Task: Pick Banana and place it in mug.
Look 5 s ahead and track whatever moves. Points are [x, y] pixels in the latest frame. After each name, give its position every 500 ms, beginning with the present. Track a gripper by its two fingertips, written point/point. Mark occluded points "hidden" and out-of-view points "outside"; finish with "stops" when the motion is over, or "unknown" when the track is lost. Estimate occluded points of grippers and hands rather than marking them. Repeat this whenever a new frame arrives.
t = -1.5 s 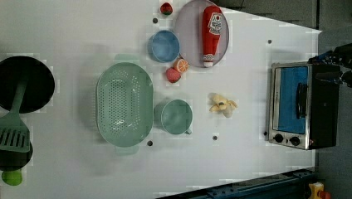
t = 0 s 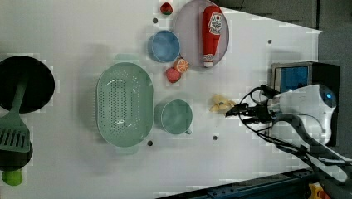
peeled plush banana: [222, 105] [221, 104] [221, 102] [228, 98] [254, 96] [265, 100] [232, 114] [208, 115] [186, 116] [172, 116] [172, 116]
black robot gripper: [225, 114]/[242, 121] [215, 110]/[222, 110] [217, 108]/[221, 107] [225, 103]/[228, 104] [249, 100]/[252, 101] [257, 104]/[261, 105] [226, 119]/[230, 120] [207, 121]/[212, 120] [190, 121]/[196, 119] [190, 113]/[201, 116] [249, 90]/[265, 110]

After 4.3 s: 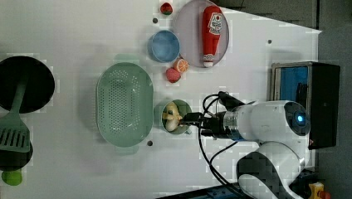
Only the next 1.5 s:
black robot gripper: [179, 121]/[185, 118] [213, 98]/[232, 113] [306, 78]/[316, 105] outside

